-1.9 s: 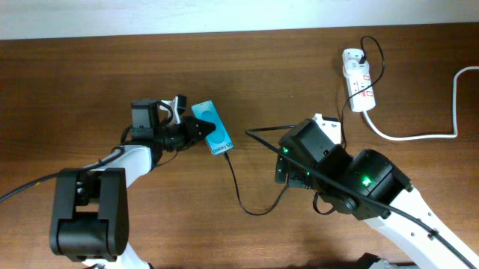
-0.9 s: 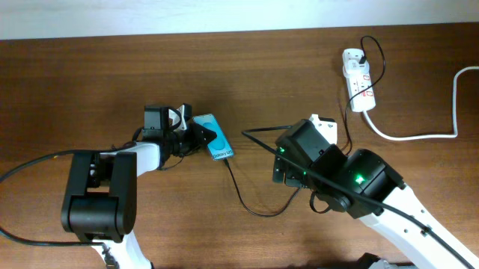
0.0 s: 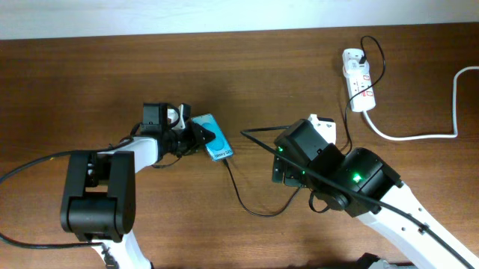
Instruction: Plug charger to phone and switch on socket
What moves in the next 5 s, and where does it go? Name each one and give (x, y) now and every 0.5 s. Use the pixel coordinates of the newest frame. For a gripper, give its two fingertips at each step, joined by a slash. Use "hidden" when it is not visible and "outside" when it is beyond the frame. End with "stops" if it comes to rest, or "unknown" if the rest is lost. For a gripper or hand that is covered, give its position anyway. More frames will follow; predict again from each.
robot's left gripper: (211, 139)/(215, 136) (208, 140)/(213, 137) (207, 139)/(213, 137) (207, 134)/(213, 134) (202, 134)/(215, 134) (202, 137)/(217, 135) (152, 149)/(189, 152) (98, 204)/(149, 206) (80, 226)/(137, 229) (34, 255)/(102, 253) (93, 170)/(142, 167)

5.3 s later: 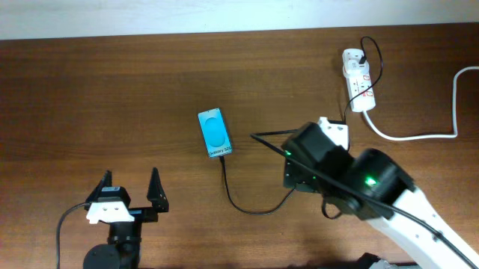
robot's left gripper: (111, 171)/(154, 168) (122, 189)/(162, 185) (124, 192)/(163, 188) stops
robot's right gripper: (294, 167)/(339, 172) (357, 183)/(403, 203) (384, 121)/(424, 145) (438, 96)/(447, 108) (408, 102)/(408, 102) (426, 76)/(426, 76) (385, 67)/(385, 67) (372, 73)/(372, 73) (370, 72)/(370, 72) (368, 74)/(368, 74) (362, 76)/(362, 76)

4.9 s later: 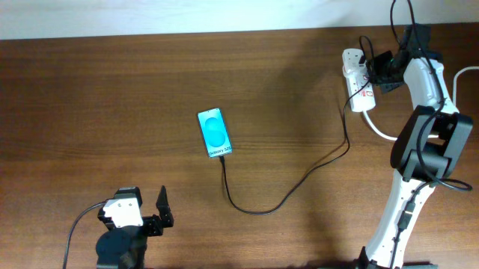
robot's right gripper: (365, 75)/(365, 75) (366, 79)/(366, 79) (369, 73)/(369, 73) (366, 74)/(366, 74) (365, 74)/(365, 75) (339, 83)/(339, 83) (386, 87)/(387, 88) (442, 64)/(443, 65) (465, 133)/(465, 134) (428, 204)/outside outside

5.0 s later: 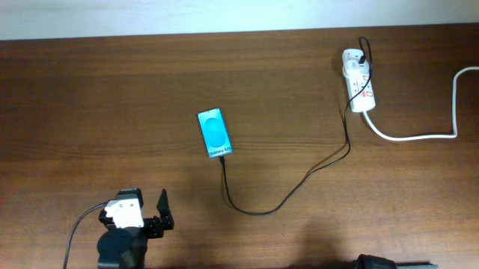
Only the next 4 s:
robot's left gripper: (125, 195)/(164, 191) (125, 195)/(164, 191) (125, 195)/(164, 192) (125, 195)/(164, 192) (125, 195)/(164, 191) (123, 170)/(164, 171) stops
robot's right gripper: outside (369, 196)/(428, 185) (349, 157)/(395, 151) (344, 161)/(385, 160) stops

